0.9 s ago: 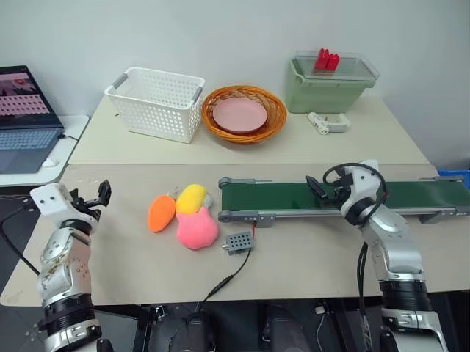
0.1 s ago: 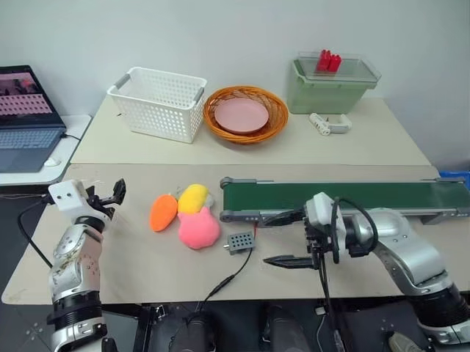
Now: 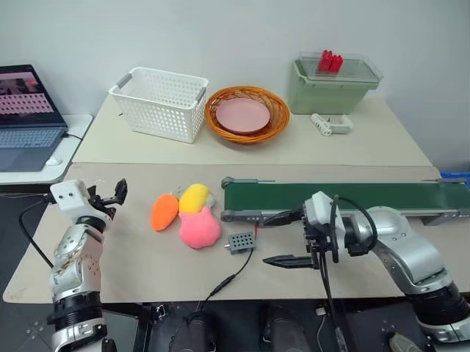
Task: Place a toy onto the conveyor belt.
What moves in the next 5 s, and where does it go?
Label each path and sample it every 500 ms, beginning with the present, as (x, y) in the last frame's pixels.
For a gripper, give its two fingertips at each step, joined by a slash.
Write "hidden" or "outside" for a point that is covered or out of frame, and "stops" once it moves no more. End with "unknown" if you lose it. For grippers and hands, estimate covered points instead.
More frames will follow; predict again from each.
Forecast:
orange carrot plush toy: (164, 211) (164, 211) (167, 210) (172, 208) (174, 201) (174, 195) (172, 190) (154, 177) (154, 147) (214, 163) (249, 181)
left gripper: (124, 178)/(95, 186) (142, 209)/(110, 199) (150, 234)/(130, 210) (159, 228)/(141, 206) (167, 218)/(150, 199) (168, 209)/(157, 196) (168, 200)/(163, 193) (150, 188)/(147, 185) (153, 157)/(149, 155) (207, 170)/(205, 168) (240, 185)/(239, 182)
right gripper: (262, 260)/(263, 222) (259, 261)/(258, 224) (259, 259)/(261, 225) (260, 254)/(264, 220) (260, 251)/(266, 217) (261, 249)/(268, 217) (261, 249)/(269, 216) (262, 249)/(269, 217) (265, 249)/(271, 218) (265, 251)/(274, 220) (266, 251)/(275, 221)

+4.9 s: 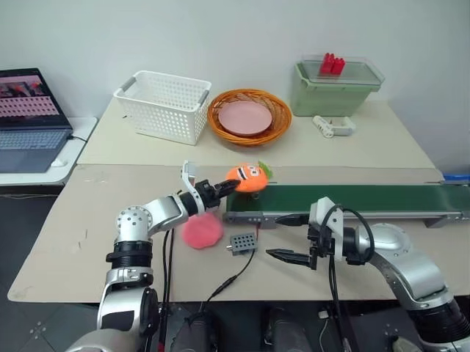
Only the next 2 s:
orange carrot plush toy: (248, 178) (253, 190) (292, 191) (337, 191) (383, 192)
left gripper: (239, 183)/(239, 180) (240, 194)/(239, 191) (232, 177)/(225, 174) (184, 174)/(166, 174) (127, 175)/(96, 180)
right gripper: (266, 252)/(275, 221) (267, 251)/(276, 221) (267, 248)/(277, 218) (279, 221)/(292, 195) (294, 189)/(311, 168)

